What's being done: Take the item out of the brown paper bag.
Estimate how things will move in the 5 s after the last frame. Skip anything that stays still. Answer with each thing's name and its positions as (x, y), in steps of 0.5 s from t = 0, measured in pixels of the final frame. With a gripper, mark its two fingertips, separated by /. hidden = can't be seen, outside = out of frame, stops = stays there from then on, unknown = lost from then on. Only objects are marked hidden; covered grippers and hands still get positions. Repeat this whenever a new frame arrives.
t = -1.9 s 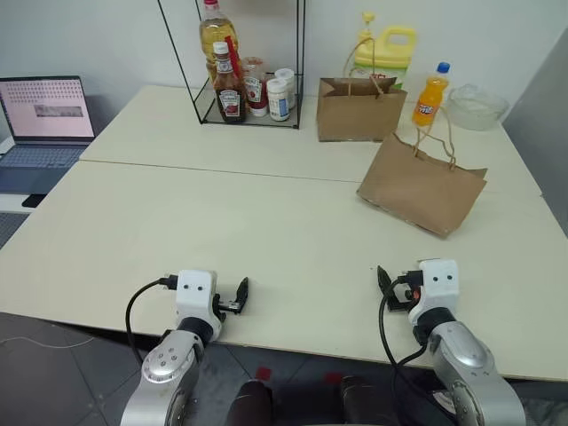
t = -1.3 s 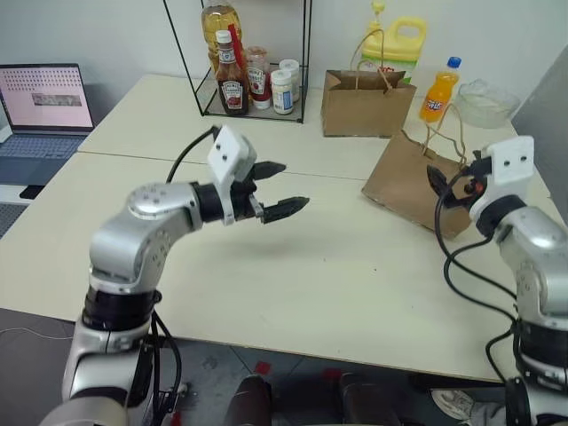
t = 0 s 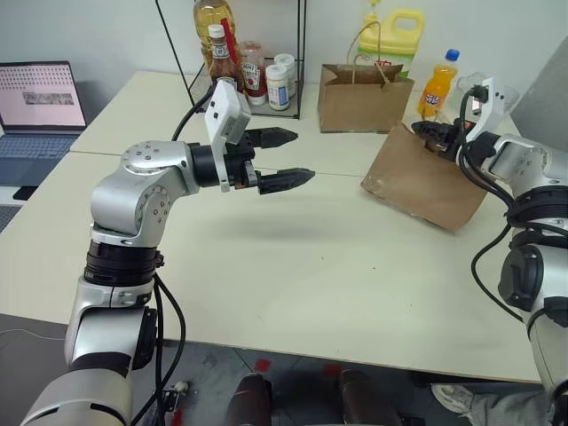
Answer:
brown paper bag: (426, 176) (427, 175) (427, 177) (424, 174) (412, 164) (387, 159) (319, 174) (295, 171) (296, 175) (299, 173) (303, 173)
left gripper: (298, 135)/(315, 173) (299, 135)/(316, 172) (299, 134)/(316, 172) (298, 135)/(316, 173) (292, 143)/(311, 179) (277, 151)/(299, 185) (233, 161)/(265, 189) (212, 164)/(248, 190) (215, 160)/(251, 186) (206, 137)/(240, 161) (199, 106)/(233, 127)
right gripper: (412, 127)/(423, 122) (413, 128)/(419, 125) (412, 131)/(416, 128) (408, 127)/(412, 123) (397, 114)/(400, 111) (370, 108)/(373, 104) (295, 122)/(299, 120) (271, 126)/(278, 122) (280, 139)/(301, 128) (312, 151)/(339, 133) (347, 190)/(380, 172)

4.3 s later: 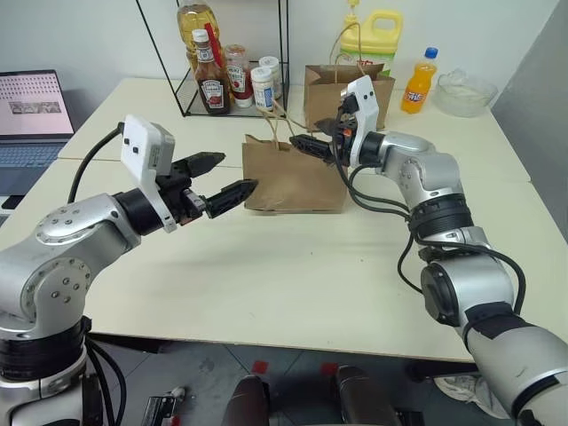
brown paper bag: (295, 173) (305, 173) (299, 174) (301, 189) (301, 221) (302, 235) stops
left gripper: (225, 155)/(258, 182) (177, 108)/(212, 130) (233, 103)/(265, 122) (260, 140)/(276, 168) (261, 173)/(269, 208) (277, 214)/(270, 258) (295, 243)/(276, 286) (303, 248)/(294, 263) (302, 243)/(300, 249) stops
right gripper: (289, 139)/(315, 123) (345, 168)/(375, 146) (349, 224)/(387, 210) (368, 209)/(406, 197) (382, 198)/(420, 188) (377, 217)/(409, 200) (373, 274)/(393, 244) (364, 324)/(367, 280) (343, 341)/(335, 292) (322, 326)/(318, 302) (303, 312)/(304, 305)

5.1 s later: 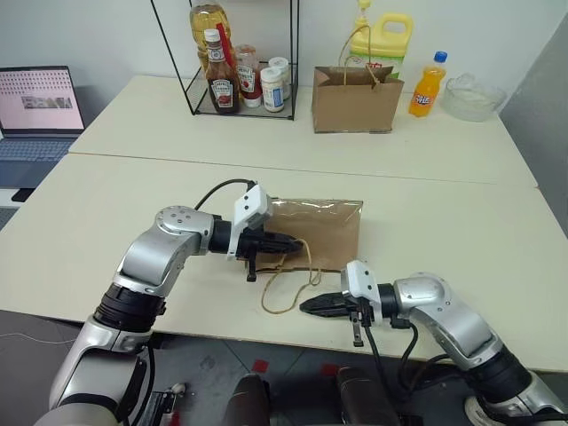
brown paper bag: (302, 235) (302, 235) (301, 231) (302, 230) (302, 230) (303, 229) (304, 231) (304, 231) (304, 223) (307, 214) (310, 209)
left gripper: (303, 241)/(302, 247) (305, 243)/(304, 248) (305, 241)/(304, 246) (307, 239)/(306, 243) (309, 237)/(308, 241) (309, 236)/(308, 240) (310, 236)/(309, 240) (309, 234)/(308, 239) (299, 206)/(298, 210) (297, 136)/(296, 140) (301, 124)/(300, 128)
right gripper: (299, 309)/(301, 305) (295, 307)/(296, 290) (291, 306)/(288, 274) (290, 307)/(287, 278) (288, 307)/(286, 282) (280, 321)/(278, 277) (255, 320)/(260, 286) (267, 304)/(268, 300) (297, 311)/(299, 306) (298, 309)/(299, 305) (310, 302)/(315, 274)

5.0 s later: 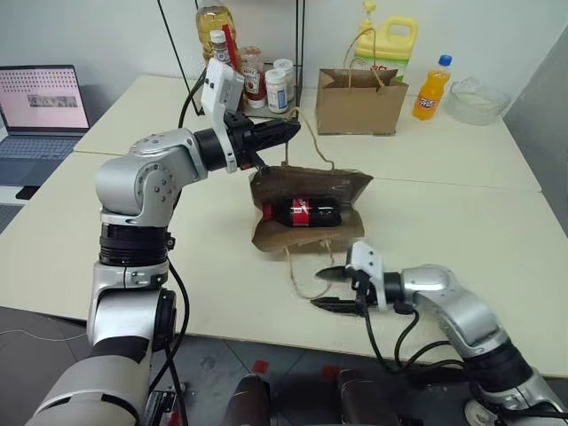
brown paper bag: (310, 209) (311, 210) (313, 210) (313, 209) (318, 211) (323, 213) (319, 203) (317, 196) (315, 195) (316, 194) (312, 178)
Coca-Cola bottle: (304, 212) (304, 213) (307, 212) (307, 212) (311, 213) (314, 216) (324, 205) (402, 156) (428, 200) (428, 221) (430, 224)
left gripper: (301, 124)/(300, 128) (304, 126)/(303, 130) (306, 126)/(305, 130) (308, 126)/(307, 130) (311, 127)/(311, 130) (312, 126)/(311, 130) (304, 125)/(303, 129) (296, 131)/(295, 135) (296, 133)/(295, 137) (296, 132)/(295, 136) (261, 118)/(273, 123)
right gripper: (310, 302)/(315, 274) (324, 265)/(339, 233) (273, 213)/(293, 203) (299, 227)/(315, 196) (303, 229)/(314, 198) (307, 232)/(313, 200) (320, 223)/(332, 189) (390, 178)/(421, 149) (420, 216)/(449, 191) (422, 234)/(447, 206) (389, 224)/(421, 200)

